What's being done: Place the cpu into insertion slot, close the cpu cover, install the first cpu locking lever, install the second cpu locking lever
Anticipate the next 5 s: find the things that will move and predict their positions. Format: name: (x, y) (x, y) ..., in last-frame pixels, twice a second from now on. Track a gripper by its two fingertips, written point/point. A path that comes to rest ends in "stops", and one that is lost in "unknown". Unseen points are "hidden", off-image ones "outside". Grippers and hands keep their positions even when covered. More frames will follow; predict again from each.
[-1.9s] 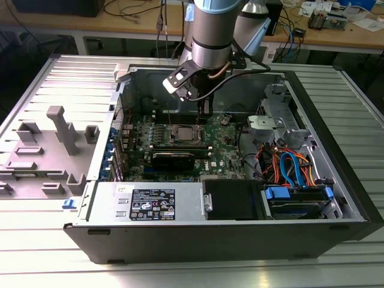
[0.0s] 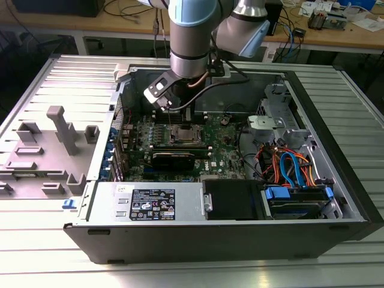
gripper: (187, 128)/(187, 127) (179, 129)/(179, 129) (176, 131)/(176, 131) (176, 132)/(176, 132) (176, 130)/(176, 130) (176, 131)/(176, 131) (175, 132)/(175, 132) (176, 132)/(176, 132) (180, 132)/(180, 132) (185, 132)/(185, 132) (187, 132)/(187, 132)

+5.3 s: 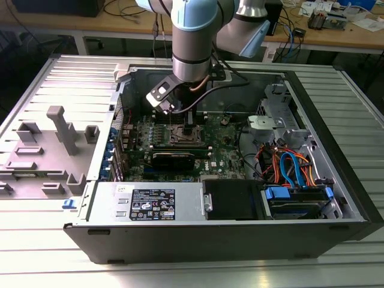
gripper: (187, 132)/(187, 132) (187, 132)/(187, 132) (187, 132)/(187, 131) (187, 132)/(187, 131) (187, 131)/(187, 130) (188, 127)/(188, 126) (187, 126)/(187, 126) (188, 123)/(188, 123) stops

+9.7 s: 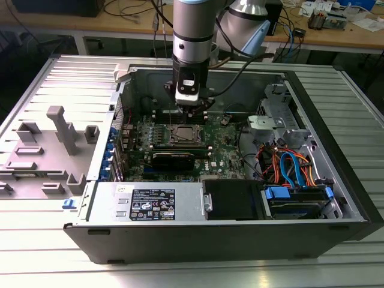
gripper: (187, 121)/(187, 121) (187, 121)/(187, 121) (187, 121)/(187, 121) (187, 121)/(187, 121) (186, 121)/(186, 121) (183, 121)/(183, 121) (180, 121)/(180, 121) (178, 121)/(178, 121) stops

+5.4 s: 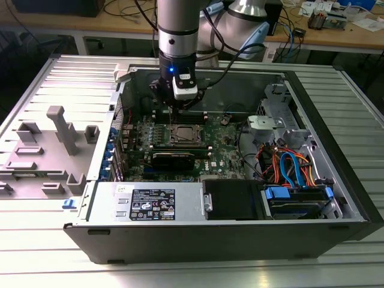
gripper: (176, 118)/(176, 118) (177, 117)/(176, 117) (177, 117)/(177, 117) (177, 117)/(177, 117) (177, 117)/(177, 117) (177, 117)/(177, 117) (177, 117)/(177, 117) (177, 117)/(177, 117) (174, 117)/(173, 117) (170, 117)/(170, 117) (165, 117)/(165, 117)

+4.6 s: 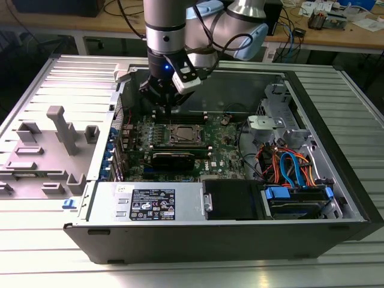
second metal CPU locking lever: (170, 116) (170, 116) (170, 116) (170, 116) (170, 116) (170, 116) (170, 116) (170, 116) (173, 117) (176, 118) (179, 119)
gripper: (169, 117)/(169, 117) (165, 117)/(165, 117) (165, 114)/(164, 114) (165, 113)/(164, 113) (164, 112)/(164, 112) (164, 110)/(164, 110) (164, 109)/(164, 109) (166, 108)/(166, 108) (172, 109)/(172, 109) (175, 109)/(175, 109) (176, 110)/(176, 110)

